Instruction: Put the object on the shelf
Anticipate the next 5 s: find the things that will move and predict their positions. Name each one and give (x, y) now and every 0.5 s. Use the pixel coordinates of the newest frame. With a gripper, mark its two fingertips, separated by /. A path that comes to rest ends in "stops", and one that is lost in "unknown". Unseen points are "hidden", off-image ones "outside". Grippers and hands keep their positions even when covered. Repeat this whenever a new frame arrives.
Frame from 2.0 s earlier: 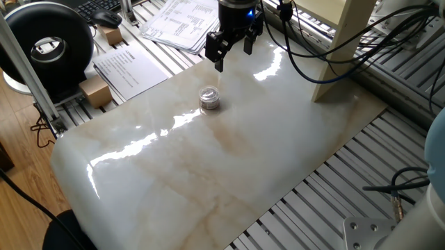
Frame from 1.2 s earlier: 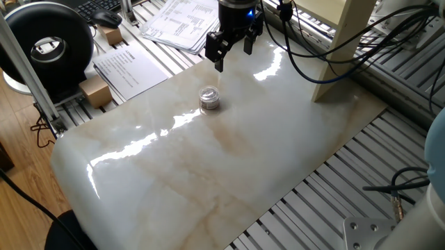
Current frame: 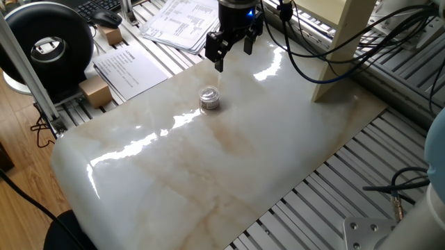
gripper: (225, 70)/(242, 60) (218, 71)/(233, 62) (215, 72)/(229, 63) (215, 73)/(230, 63) (222, 74)/(236, 64) (224, 75)/(239, 65) (215, 74)/(232, 64) (204, 71)/(220, 61) (199, 76)/(214, 67) (204, 83)/(219, 72) (203, 90)/(222, 77)

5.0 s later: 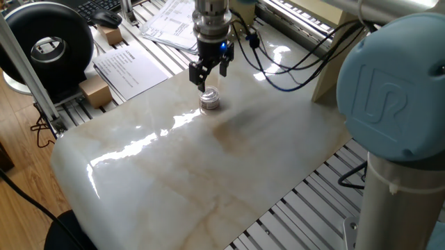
small clear jar: (209, 98) (211, 99) (212, 100) (214, 101) (215, 102) (216, 102) (216, 99) (221, 88) (225, 77) (232, 63) (238, 50)
gripper: (203, 90)/(222, 77) (200, 94)/(220, 81) (195, 104)/(215, 90) (200, 100)/(218, 85) (204, 99)/(222, 84) (204, 103)/(222, 89) (211, 100)/(212, 99) (214, 95)/(215, 95) (219, 79)/(220, 79) (220, 69)/(221, 68) (234, 50)/(234, 50)

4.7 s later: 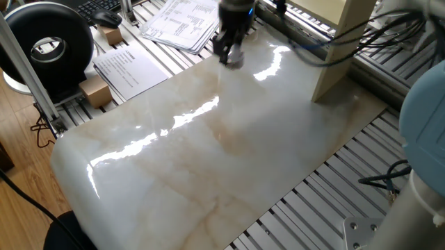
small clear jar: (234, 58) (241, 45) (251, 28) (263, 10) (267, 3) hidden hidden hidden hidden hidden hidden
gripper: (228, 59)/(229, 59) (234, 46)/(234, 45) (247, 29)/(247, 29) (260, 7)/(260, 7) outside outside outside outside outside stops

